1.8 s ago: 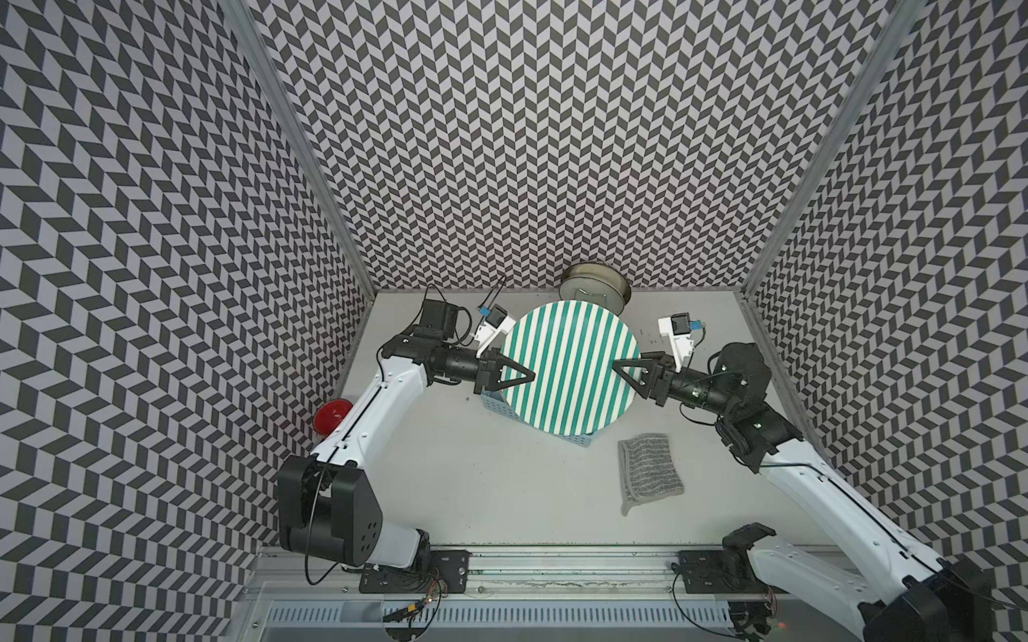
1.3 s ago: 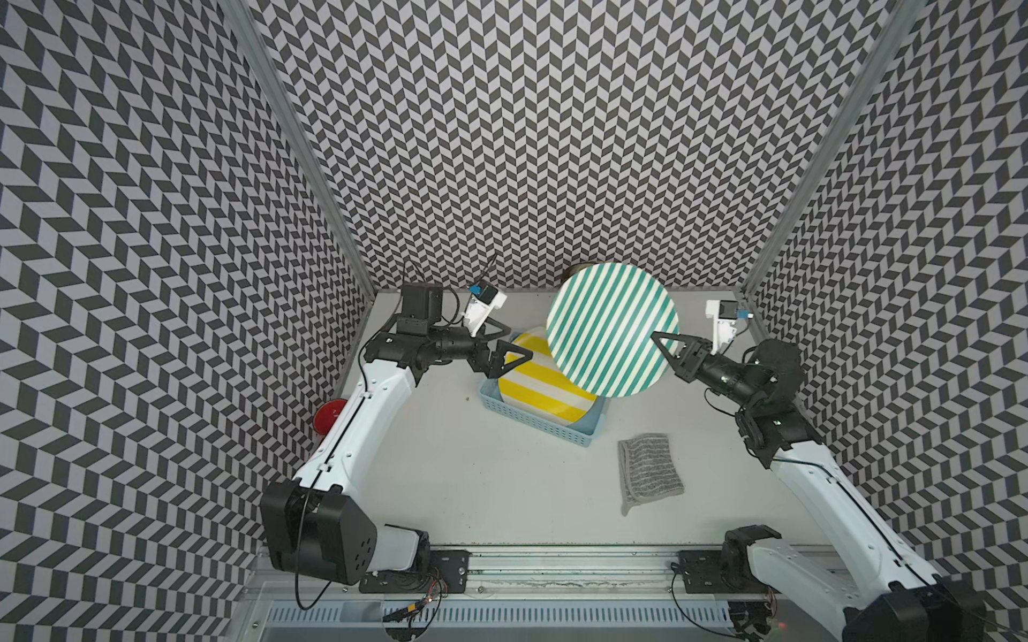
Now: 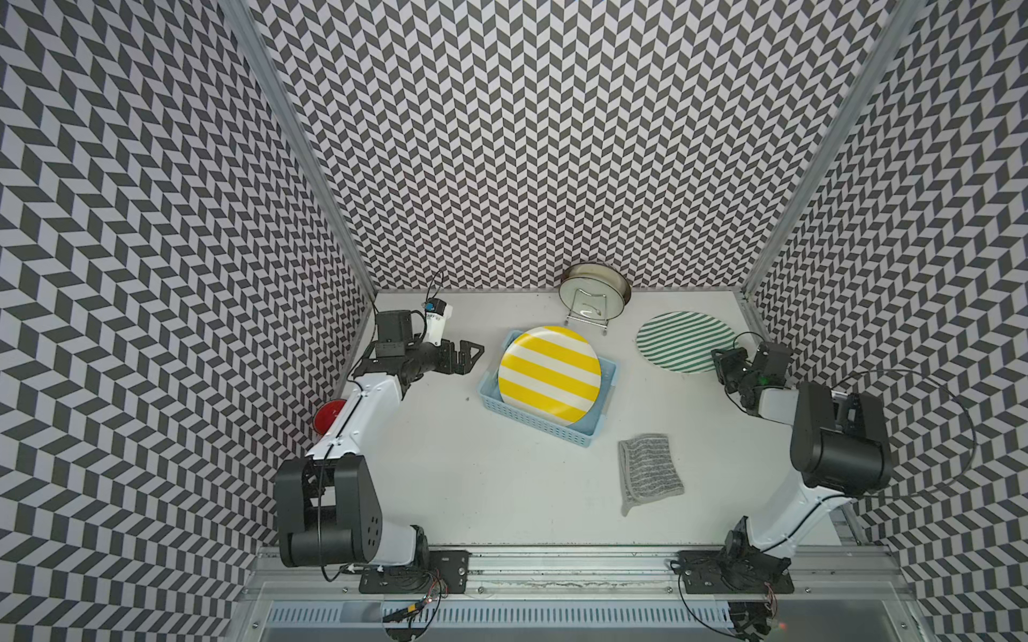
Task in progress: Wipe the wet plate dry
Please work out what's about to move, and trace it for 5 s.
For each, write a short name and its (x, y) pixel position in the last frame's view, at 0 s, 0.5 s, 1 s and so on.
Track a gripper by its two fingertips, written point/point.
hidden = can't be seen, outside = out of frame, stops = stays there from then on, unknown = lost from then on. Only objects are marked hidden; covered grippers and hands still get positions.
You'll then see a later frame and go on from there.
yellow and white striped plate: (549, 374) (549, 374) (549, 374) (549, 374) (549, 374) (546, 374) (545, 372) (558, 354) (571, 336) (572, 345) (564, 363)
robot's left gripper: (449, 343)/(481, 349) (450, 344)/(482, 349) (449, 353)/(475, 359) (472, 365)/(498, 375) (476, 370)/(500, 379) (481, 378)/(505, 386) (485, 382)/(507, 390) (486, 381)/(509, 389) (480, 332)/(512, 348) (481, 327)/(506, 345) (509, 351)/(519, 369)
robot's right gripper: (714, 350)/(716, 358) (714, 357)/(724, 382) (651, 345)/(669, 355) (580, 363)/(602, 360) (578, 373)/(602, 370) (572, 372)/(589, 369) (573, 369)/(583, 369) (578, 365)/(579, 365) (603, 334)/(604, 334) (621, 350)/(622, 350) (611, 360)/(612, 360)

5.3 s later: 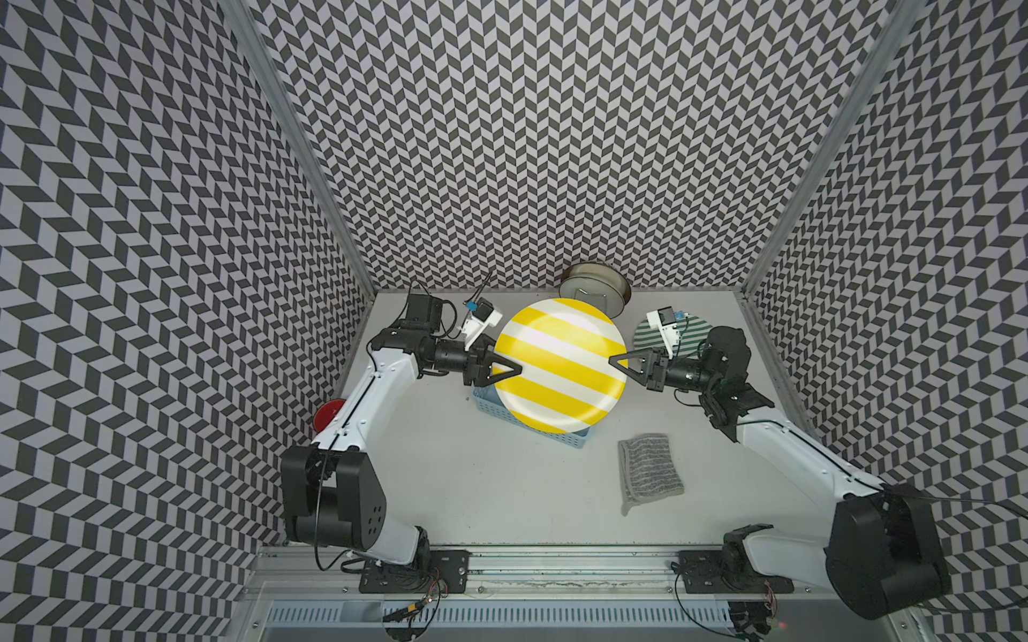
yellow and white striped plate: (561, 366) (557, 366) (553, 348) stops
grey cloth: (649, 470) (649, 470) (649, 470) (647, 471) (644, 459) (628, 390) (557, 319) (548, 309) (568, 312) (556, 320) (562, 325)
robot's left gripper: (516, 356)/(520, 368) (516, 363)/(517, 364) (511, 349)/(511, 350) (510, 340)/(511, 341) (511, 344)/(511, 345) (511, 346)/(512, 347) (520, 350)/(521, 350) stops
robot's right gripper: (609, 360)/(610, 360) (608, 357)/(611, 354) (611, 394)/(633, 396) (631, 463)/(660, 468) (640, 463)/(643, 463) (645, 388)/(647, 388) (543, 310)/(546, 309) (531, 299)/(534, 299) (592, 310)/(595, 311) (512, 319)/(514, 319) (526, 325)/(528, 325)

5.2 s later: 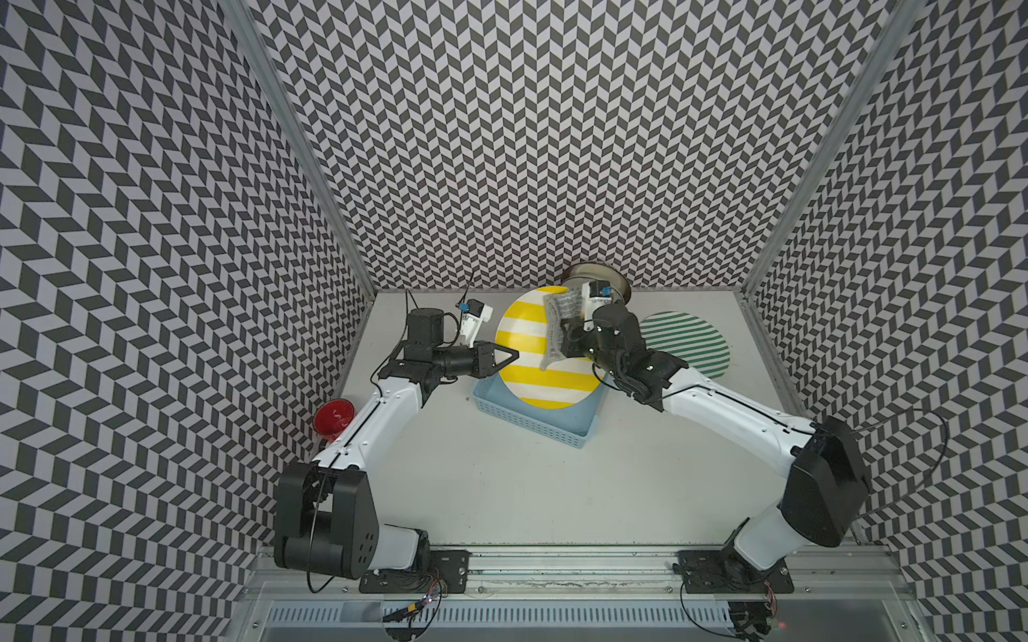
yellow and white striped plate: (551, 347) (549, 345) (550, 339) (547, 336) (548, 336) (554, 342) (561, 350) (572, 394) (578, 421) stops
grey cloth: (564, 327) (583, 342) (532, 366) (564, 366) (548, 384) (563, 370) (634, 324) (626, 329) (580, 351) (563, 365) (562, 369)
robot's left gripper: (517, 354)/(518, 354) (515, 352)/(516, 353) (514, 347)/(515, 347) (513, 346)/(514, 346) (513, 345)/(514, 346) (520, 348)/(521, 349) (521, 352)/(522, 353) (526, 379)/(526, 382) (537, 403)/(536, 406) stops
robot's right gripper: (564, 321)/(567, 321) (580, 340)/(582, 340) (513, 366)/(515, 365) (566, 362)/(569, 362) (557, 375)/(560, 375) (507, 394)/(509, 393) (632, 320)/(634, 320) (639, 323)/(639, 323) (577, 362)/(577, 361) (563, 386)/(562, 385) (559, 392)/(558, 391)

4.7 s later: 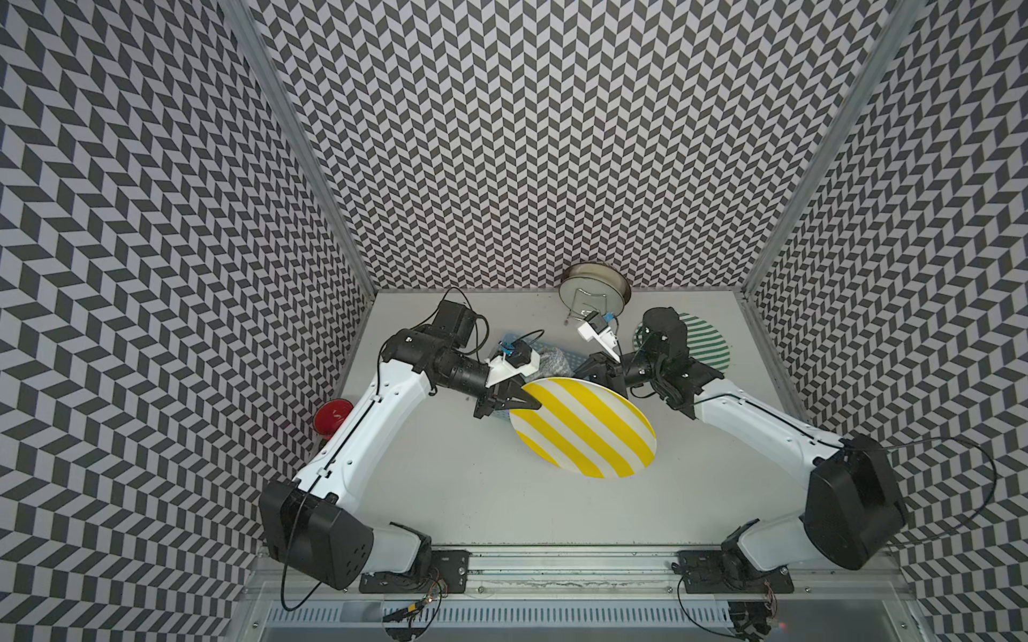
yellow and white striped plate: (583, 427) (583, 427) (580, 416) (564, 398) (553, 380) (548, 369) (550, 354) (551, 338) (552, 326) (550, 318) (548, 310)
grey cloth: (562, 369) (562, 369) (567, 361) (580, 353) (586, 345) (598, 340) (599, 351) (601, 362) (597, 370) (582, 372) (568, 375)
robot's left gripper: (540, 401)/(540, 404) (541, 400)/(541, 403) (535, 391)/(535, 393) (519, 376)/(519, 378) (506, 364)/(506, 366) (500, 356)/(501, 358) (500, 344)/(501, 346) (501, 334)/(501, 335) (509, 330)/(509, 330) (508, 323)/(509, 322) (510, 321)/(510, 320)
robot's right gripper: (560, 390)/(559, 389) (561, 392)/(560, 391) (571, 382)/(570, 381) (580, 373)/(579, 371) (587, 365)/(587, 364) (601, 356)/(601, 355) (602, 359)/(602, 357) (602, 358)/(602, 357) (591, 357)/(592, 356) (586, 372)/(588, 370) (561, 376)/(563, 375)

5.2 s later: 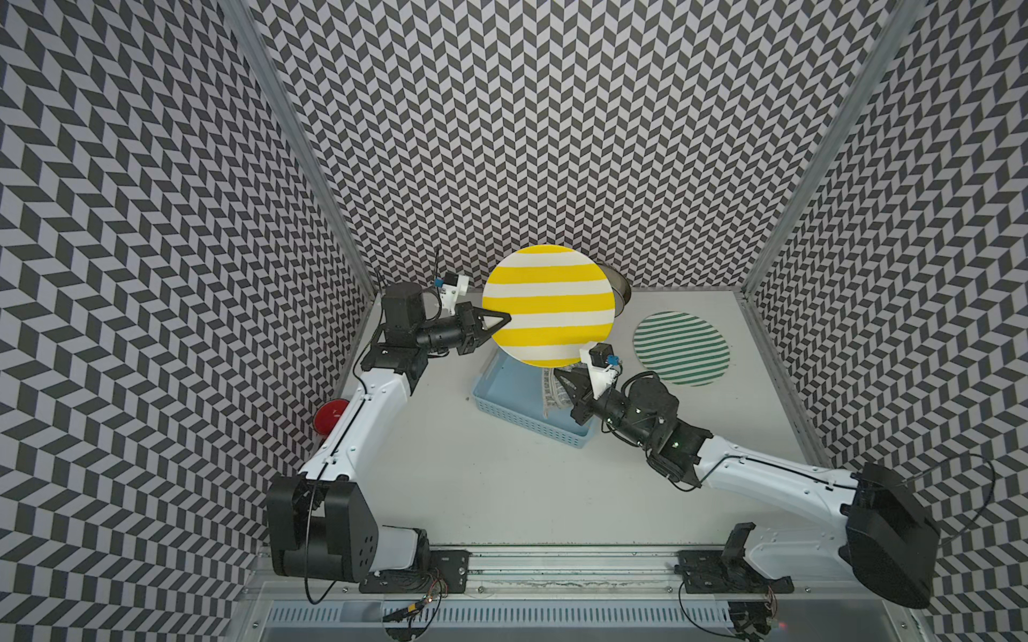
yellow and white striped plate: (548, 307) (551, 307) (554, 307) (550, 307) (535, 302) (539, 308) (556, 335) (570, 363) (618, 341) (674, 321) (688, 343)
grey cloth: (562, 376) (542, 374) (517, 376) (519, 363) (607, 362) (642, 435) (641, 452) stops
robot's left gripper: (509, 320)/(510, 319) (513, 319)/(513, 318) (514, 321)/(515, 320) (512, 322)/(513, 321) (498, 311)/(499, 311) (500, 315)/(501, 315) (509, 331)/(510, 332) (524, 358)/(525, 360) (523, 344)/(531, 363) (446, 306)/(484, 315) (421, 325)/(462, 329)
robot's right gripper: (555, 370)/(557, 368) (533, 369)/(535, 367) (507, 363)/(509, 361) (498, 354)/(500, 352) (610, 355)/(612, 355) (626, 439)/(646, 441) (631, 387)/(658, 389) (623, 377)/(635, 371) (637, 360)/(638, 359) (715, 337)/(716, 339) (719, 364)/(720, 366)

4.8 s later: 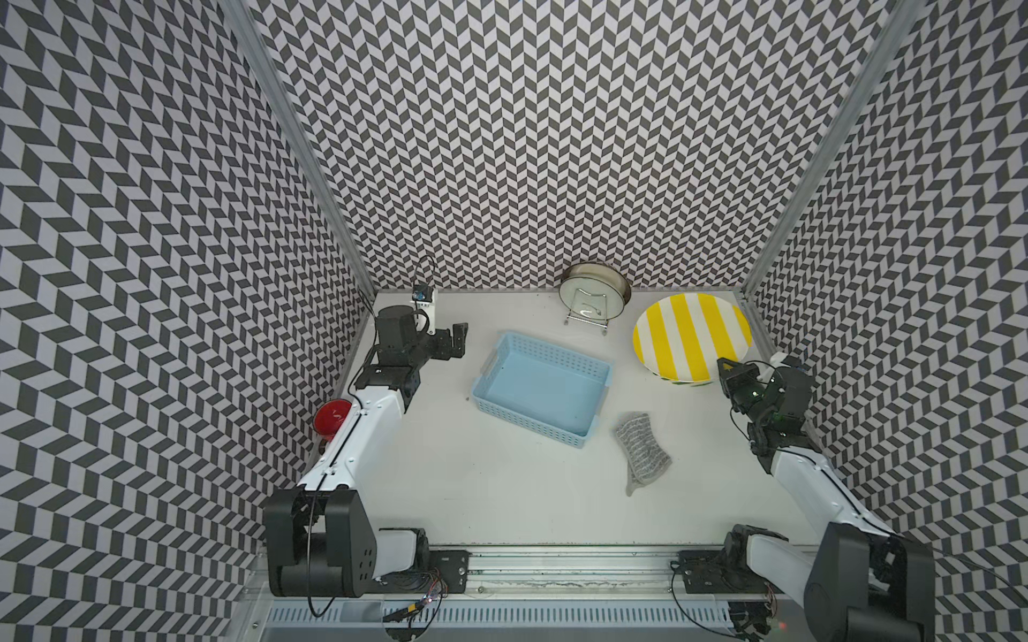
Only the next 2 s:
robot's left gripper: (424, 321)/(465, 326) (421, 330)/(462, 333) (420, 336)/(460, 338) (417, 348)/(456, 351) (416, 373)/(455, 376)
robot's right gripper: (720, 359)/(721, 361) (709, 372)/(709, 374) (713, 357)/(724, 383) (730, 340)/(750, 367) (697, 346)/(735, 359)

